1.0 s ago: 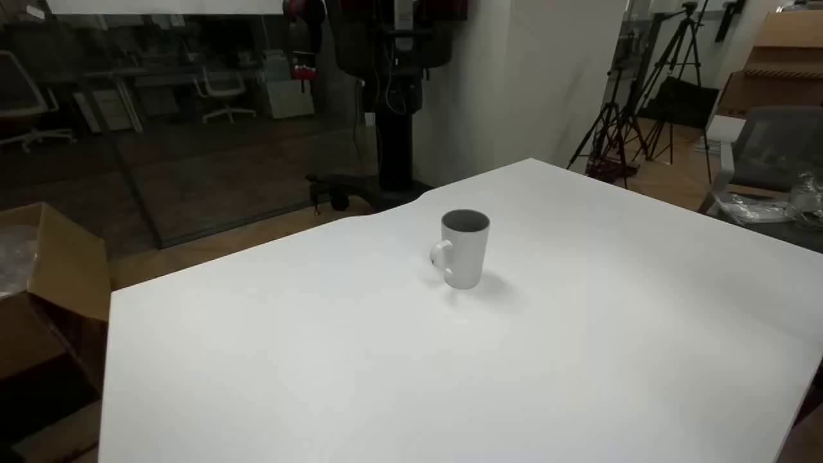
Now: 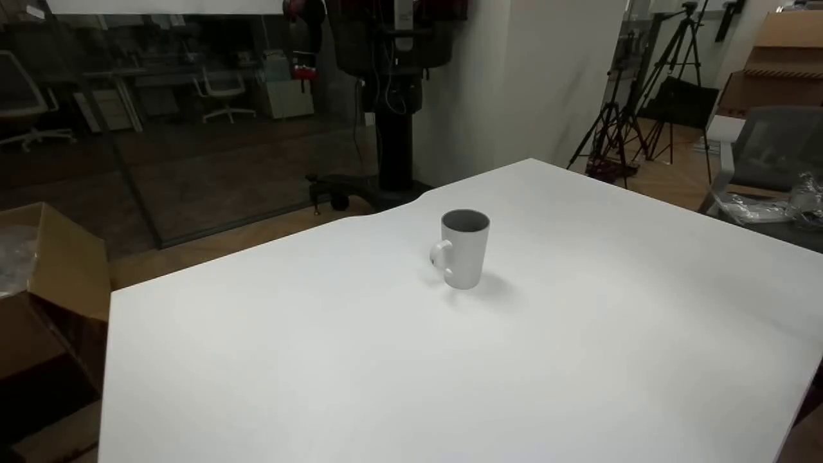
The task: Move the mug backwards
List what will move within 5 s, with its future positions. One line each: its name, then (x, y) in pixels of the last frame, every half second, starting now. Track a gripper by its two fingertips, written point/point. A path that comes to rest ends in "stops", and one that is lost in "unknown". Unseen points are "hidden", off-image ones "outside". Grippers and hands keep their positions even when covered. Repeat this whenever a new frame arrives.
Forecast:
gripper: outside outside (662, 50)/(636, 50) (621, 81)/(593, 85) (594, 110)/(571, 120) (523, 148)/(507, 164) (514, 154)/(500, 172) (497, 183)/(485, 203) (489, 197)/(480, 218) (485, 203)/(478, 224) (477, 211)/(472, 225)

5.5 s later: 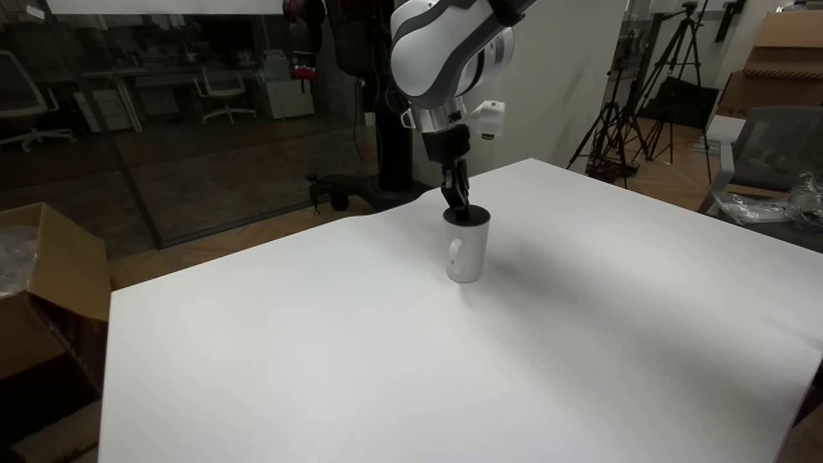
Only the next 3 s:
white mug: (465, 243) (458, 243) (448, 261) (455, 291) (495, 308) (532, 313) (530, 310)
gripper: (465, 216)/(464, 220) (462, 216)/(461, 218) (452, 229)/(451, 231) (456, 259)/(455, 262) (517, 271)/(514, 274) (564, 283)/(561, 286) (572, 266)/(559, 275)

